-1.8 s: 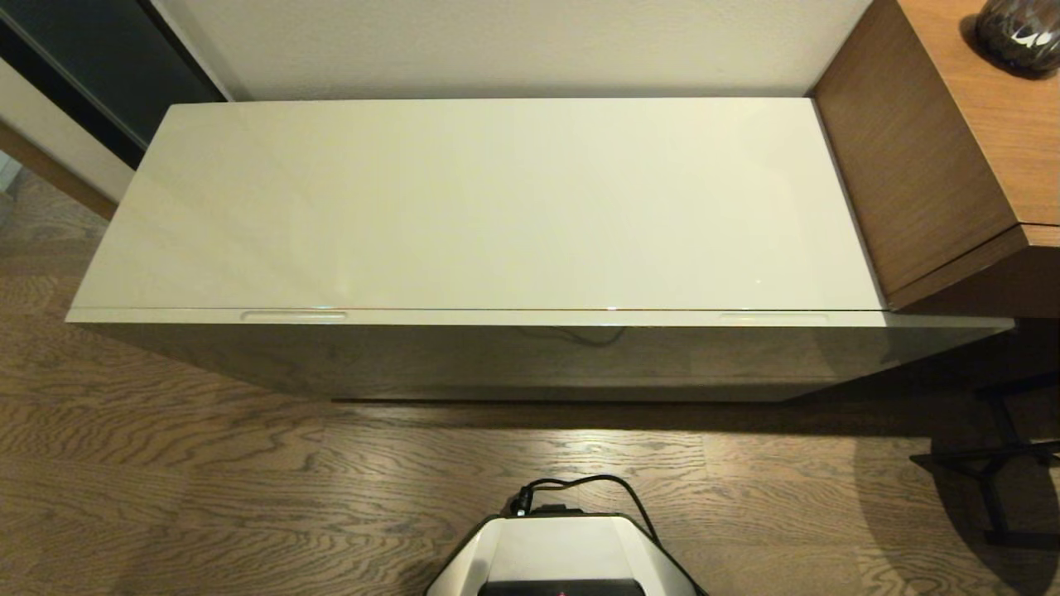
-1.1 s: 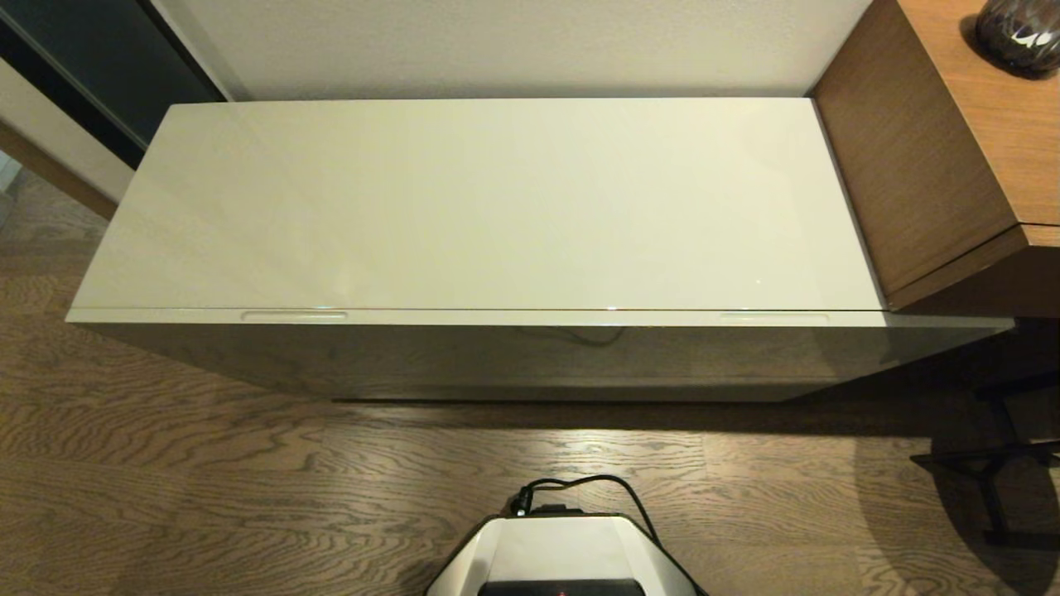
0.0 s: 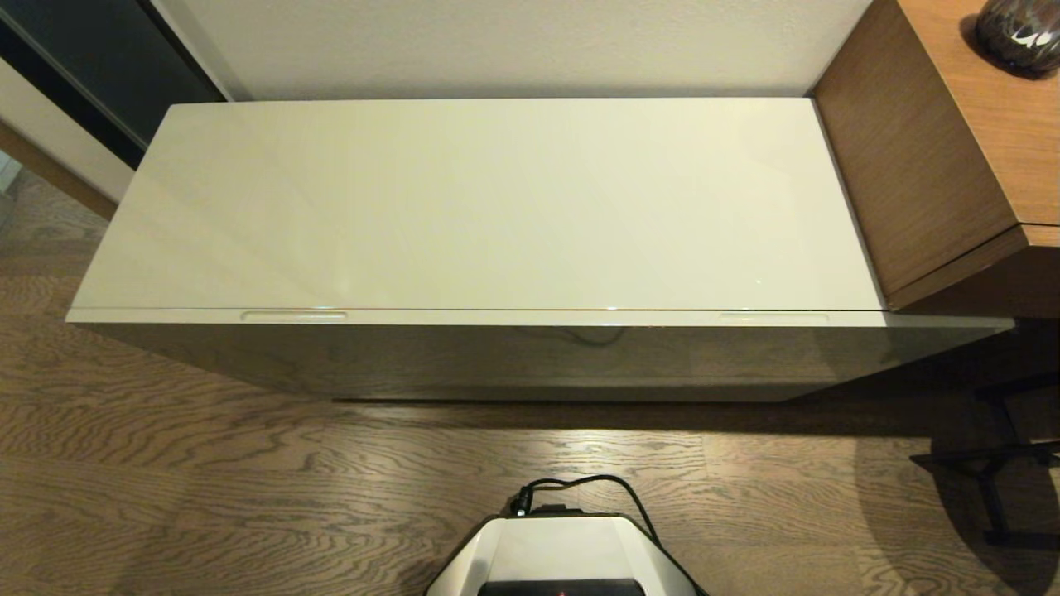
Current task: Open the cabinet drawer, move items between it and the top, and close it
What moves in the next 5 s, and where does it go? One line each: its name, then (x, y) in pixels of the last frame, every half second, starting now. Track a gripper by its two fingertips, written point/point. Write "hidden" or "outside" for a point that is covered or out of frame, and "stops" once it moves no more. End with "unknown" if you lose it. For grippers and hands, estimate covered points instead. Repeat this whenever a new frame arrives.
robot's right gripper: outside outside outside outside (962, 363)/(964, 364) (852, 297)/(854, 298) (797, 299)/(799, 300) (780, 295)/(782, 296) (770, 310)/(772, 311) (762, 307)/(764, 308) (764, 338)/(766, 338)

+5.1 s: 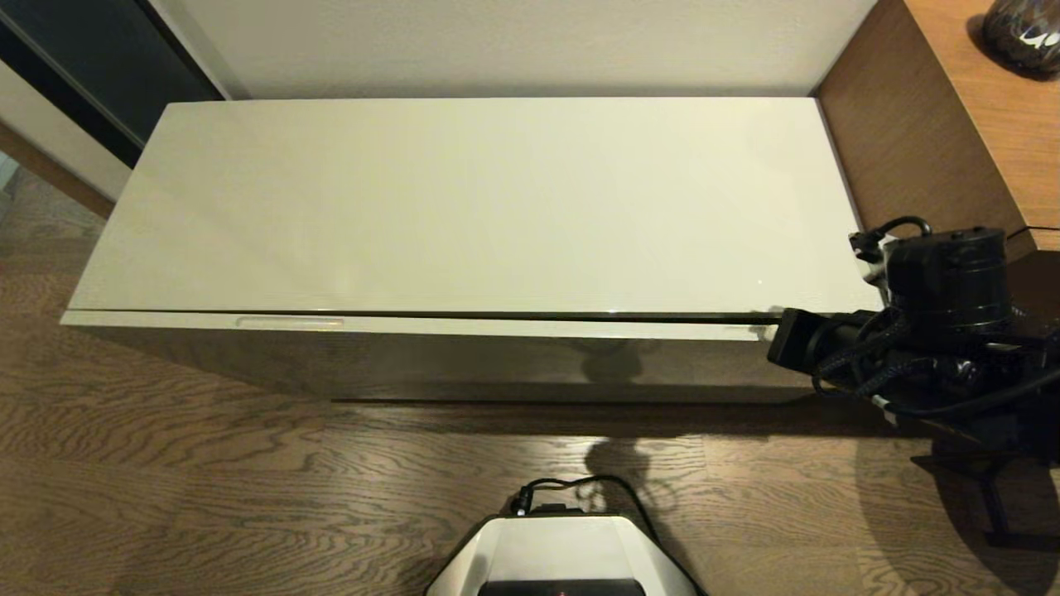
white cabinet drawer: (530, 349) (530, 345) (530, 344) (530, 344) (530, 344) (530, 346) (530, 354) (530, 380) (533, 451) stops
white slippers in plastic wrap: hidden hidden hidden hidden hidden hidden hidden (666, 331) (671, 416) (672, 429) (672, 429)
robot's right gripper: (769, 344)/(771, 345) (837, 390)/(839, 391) (873, 383)/(876, 384) (793, 291)/(795, 292) (776, 301)/(778, 302) (777, 320)/(779, 321) (775, 355)/(777, 356) (770, 469)/(773, 470) (863, 507)/(865, 508) (890, 482)/(893, 483) (873, 464)/(875, 465)

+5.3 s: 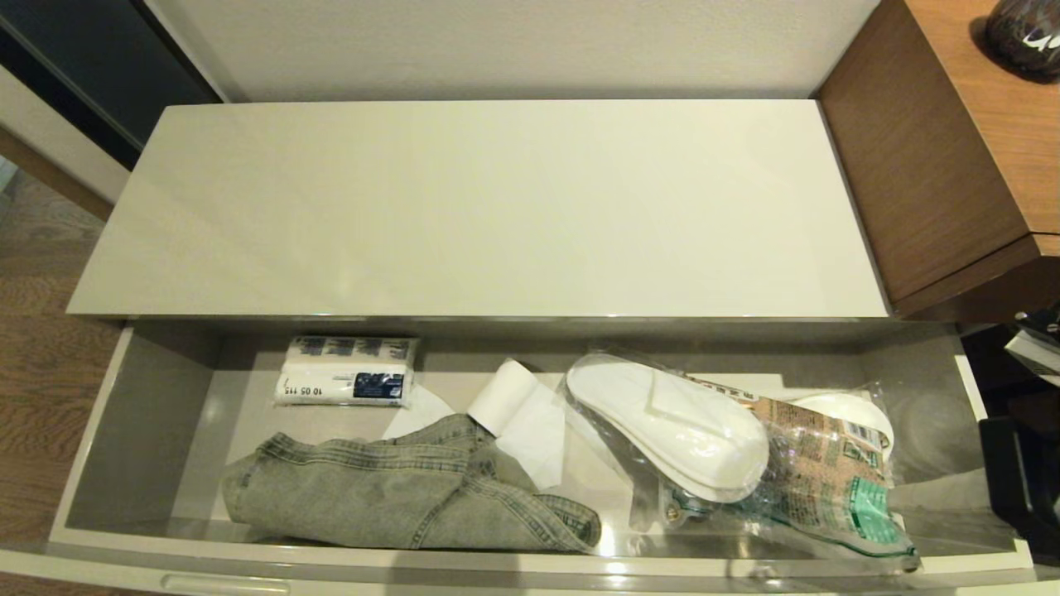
robot's right gripper: (875, 484)/(877, 485) (858, 479)/(861, 480) (856, 443)/(859, 445) (870, 381)/(873, 382) (815, 379)/(817, 380) (804, 382)/(807, 382) (820, 399)/(822, 398) (793, 378)/(826, 376) (767, 370)/(827, 370) (748, 360)/(817, 365) (730, 346)/(799, 355)

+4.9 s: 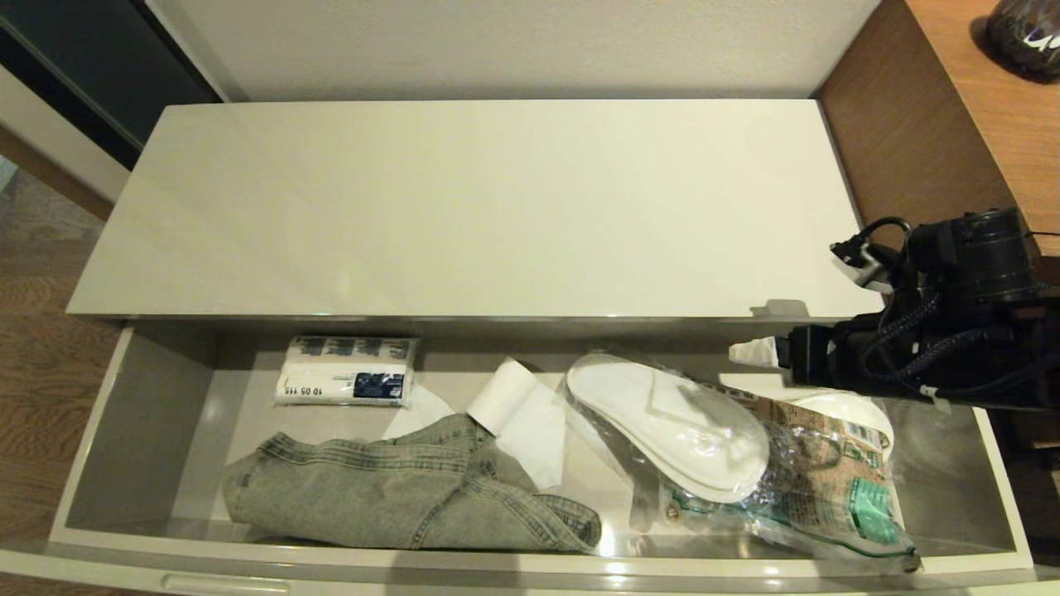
robot's right gripper: (732, 346)/(801, 355) (722, 357)/(791, 365) (716, 364)/(784, 373) (714, 384)/(783, 391) (698, 402)/(769, 402) (690, 405)/(762, 404) (690, 409)/(761, 408) (714, 402)/(749, 401) (740, 387)/(742, 387) (747, 381)/(748, 381) (749, 378)/(754, 378)

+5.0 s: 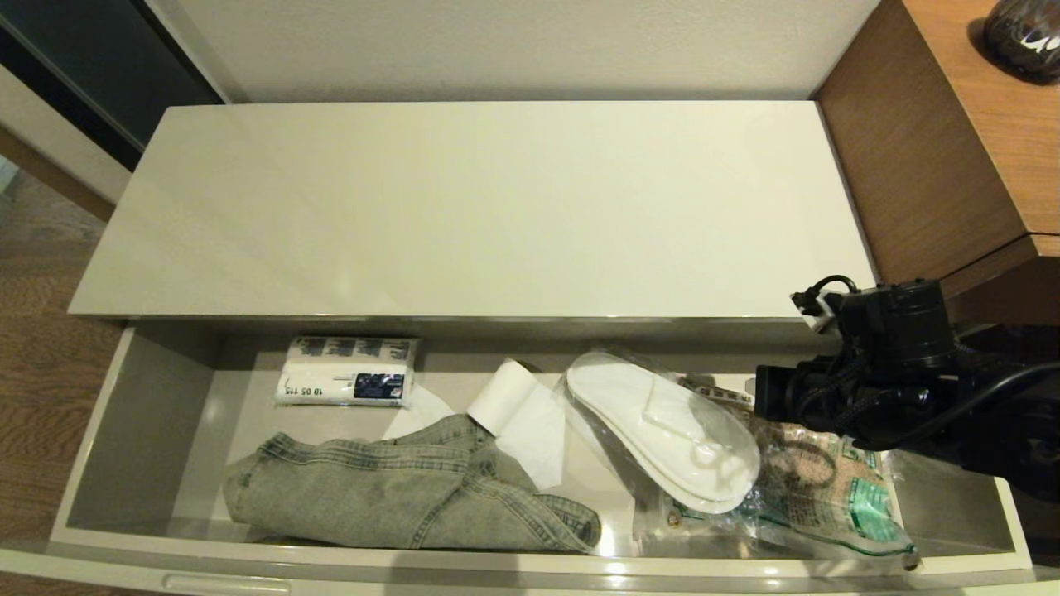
robot's right gripper: (749, 378)/(754, 378) (726, 389)/(772, 393) (716, 394)/(777, 399) (713, 400)/(780, 405) (701, 412)/(770, 416) (699, 416)/(767, 421) (692, 420)/(760, 425) (686, 425)/(751, 431) (688, 432)/(749, 438) stops

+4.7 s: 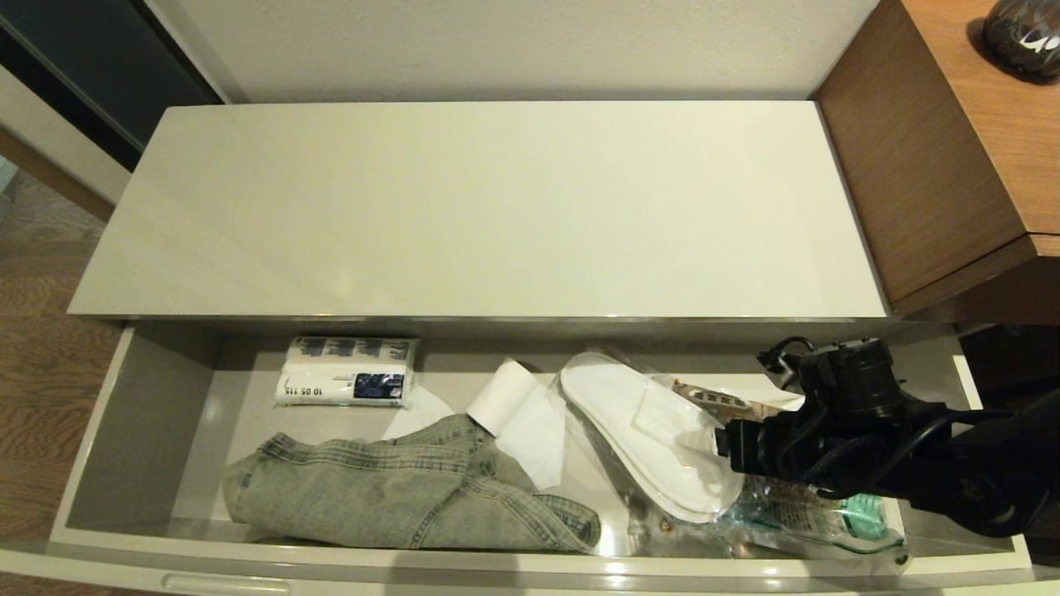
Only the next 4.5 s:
white slippers in plastic wrap: (654, 439) (651, 437) (648, 438) (644, 439) (643, 439) (642, 438) (649, 436) (663, 442) (690, 461) (741, 457)
robot's right gripper: (684, 432)/(746, 440) (680, 430)/(741, 438) (676, 439)/(738, 447) (670, 442)/(731, 450) (671, 441)/(732, 449) (690, 440)/(719, 444) (716, 430)/(718, 431) (726, 430)/(728, 430) (753, 439)/(755, 439) (810, 444)/(813, 444)

